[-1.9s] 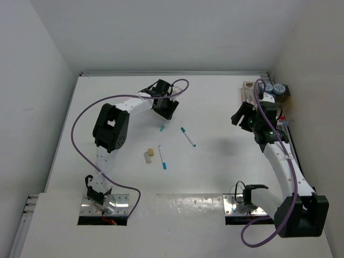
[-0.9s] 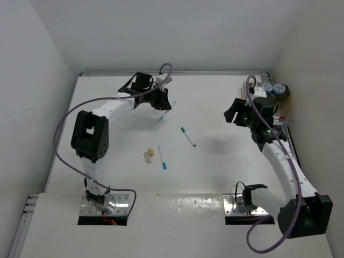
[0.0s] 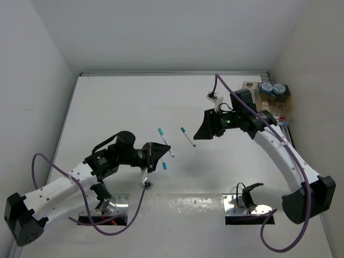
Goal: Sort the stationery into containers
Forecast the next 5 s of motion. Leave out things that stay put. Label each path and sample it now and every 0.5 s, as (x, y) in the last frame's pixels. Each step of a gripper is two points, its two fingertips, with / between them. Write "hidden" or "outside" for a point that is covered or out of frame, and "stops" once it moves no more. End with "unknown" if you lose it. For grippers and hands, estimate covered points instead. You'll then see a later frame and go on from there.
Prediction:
white marker with light teal cap: (166, 142) (173, 144) (175, 142) (175, 141) (198, 119) (263, 107) (270, 115) (274, 120) (275, 121) hidden (276, 121)
robot's left gripper: (170, 148)/(169, 148) (177, 150)/(177, 151) (179, 148)/(178, 149) (180, 146)/(179, 147) (178, 134)/(172, 143) (153, 80)/(164, 98) (152, 94)/(164, 107) (152, 96)/(164, 108) (148, 99)/(161, 110) (148, 113)/(151, 127) (157, 157)/(148, 168)
robot's right gripper: (195, 137)/(200, 134) (178, 134)/(183, 132) (174, 139)/(178, 136) (173, 141)/(174, 140) (199, 116)/(199, 116) (265, 107)/(265, 108) (284, 112)/(284, 113) (281, 115)/(281, 116) (279, 110)/(279, 118) (255, 105)/(257, 109) (236, 121)/(242, 126)

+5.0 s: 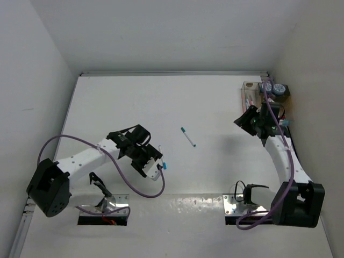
white marker with blue cap: (162, 157) hidden hidden hidden (186, 124) (192, 91) (203, 89) (204, 91) (216, 92) (253, 110) (274, 119)
robot's left gripper: (157, 157)/(148, 168) (170, 151)/(161, 159) (167, 155)/(160, 160) (166, 160)/(164, 162) (187, 130)/(187, 131) (195, 84)/(196, 84) (204, 84)/(205, 84) (205, 87)/(206, 87) (196, 86)/(205, 84) (165, 78)/(175, 77) (156, 84)/(165, 83)
robot's right gripper: (236, 121)/(242, 126) (234, 131)/(240, 134) (234, 131)/(240, 133) (234, 132)/(240, 134) (233, 127)/(238, 129) (210, 108)/(216, 110) (195, 102)/(201, 104) (197, 103)/(198, 103) (210, 102)/(211, 103) (258, 115)/(258, 116) (268, 114)/(269, 116)

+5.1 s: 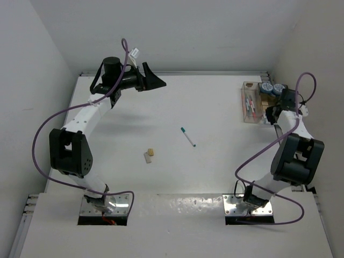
white marker with dark green cap: (188, 137) (188, 137) (188, 137) (188, 137) (188, 137) (188, 137) (188, 137) (180, 146) (187, 145) (193, 146) (194, 147)
robot's left gripper: (157, 85)/(165, 83) (157, 87)/(165, 86) (155, 90)/(164, 89) (158, 99)/(163, 111) (179, 128)/(175, 139) (188, 128)/(184, 137) (187, 131)/(184, 136) (178, 141)/(177, 142) (182, 138)/(181, 140) (190, 140)/(188, 142) (190, 140)/(189, 142)
robot's right gripper: (268, 115)/(268, 116) (268, 111)/(268, 112) (269, 110)/(270, 115) (254, 108)/(256, 113) (252, 121)/(256, 126) (251, 127)/(255, 132) (245, 132)/(249, 135) (233, 135)/(237, 136) (207, 145)/(211, 145) (198, 148)/(201, 149) (198, 156)/(200, 155)

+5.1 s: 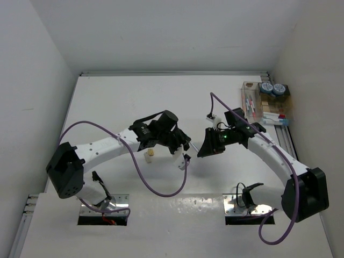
white marker with dark green cap: (194, 147) (196, 147) (226, 122) hidden hidden hidden hidden hidden (276, 119) stops
robot's left gripper: (190, 140)/(189, 142) (194, 135)/(187, 144) (167, 86)/(175, 106) (161, 101)/(171, 116) (159, 101)/(169, 115) (158, 103)/(168, 117) (154, 103)/(164, 117) (151, 130)/(153, 144) (145, 150)/(144, 168) (144, 151)/(147, 167) (146, 149)/(150, 164)
robot's right gripper: (198, 155)/(200, 155) (198, 155)/(198, 155) (239, 126)/(240, 127) (271, 111)/(271, 112) (273, 113)/(273, 114) (273, 116)/(274, 117) (269, 110)/(271, 117) (248, 102)/(253, 108) (236, 122)/(243, 126) stops

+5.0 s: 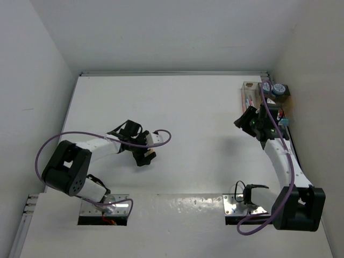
grey-white eraser: (147, 157) hidden hidden (164, 126) (176, 124) (177, 123) (191, 116) (214, 104) hidden hidden hidden
robot's left gripper: (146, 149)/(150, 163) (147, 151)/(149, 160) (144, 136)/(147, 146) (163, 118)/(167, 129) (176, 119)/(178, 130) (176, 117)/(179, 129) (176, 112)/(180, 129) (160, 101)/(171, 117) (152, 104)/(164, 117) (149, 106)/(161, 118) (149, 106)/(161, 118)
robot's right gripper: (236, 122)/(243, 127) (231, 123)/(239, 127) (215, 126)/(222, 129) (192, 110)/(196, 114) (175, 114)/(181, 118) (174, 118)/(178, 120) (176, 122)/(176, 122) (238, 101)/(239, 102) (275, 103)/(275, 104) (277, 97)/(277, 98) (275, 96)/(276, 98)

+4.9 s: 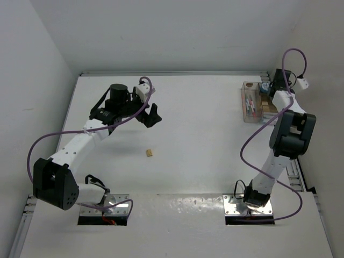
small yellow eraser: (149, 153) (149, 153) (149, 153) (149, 153) (149, 153) hidden hidden (163, 126) (170, 125) (174, 125) hidden
robot's left gripper: (149, 106)/(161, 118) (147, 106)/(159, 117) (138, 119)/(150, 132) (139, 143)/(145, 157) (145, 143)/(150, 157) (148, 144)/(152, 157) (148, 148)/(150, 154) (164, 123)/(166, 129) (171, 123)/(173, 128) stops
robot's right gripper: (276, 96)/(276, 97) (270, 93)/(274, 100) (251, 95)/(257, 100) (237, 116)/(245, 120) (233, 118)/(241, 122) (233, 117)/(241, 121) (219, 120)/(227, 124) (192, 124)/(198, 129) (177, 116)/(182, 121) (171, 122)/(176, 126) (169, 126)/(171, 128)

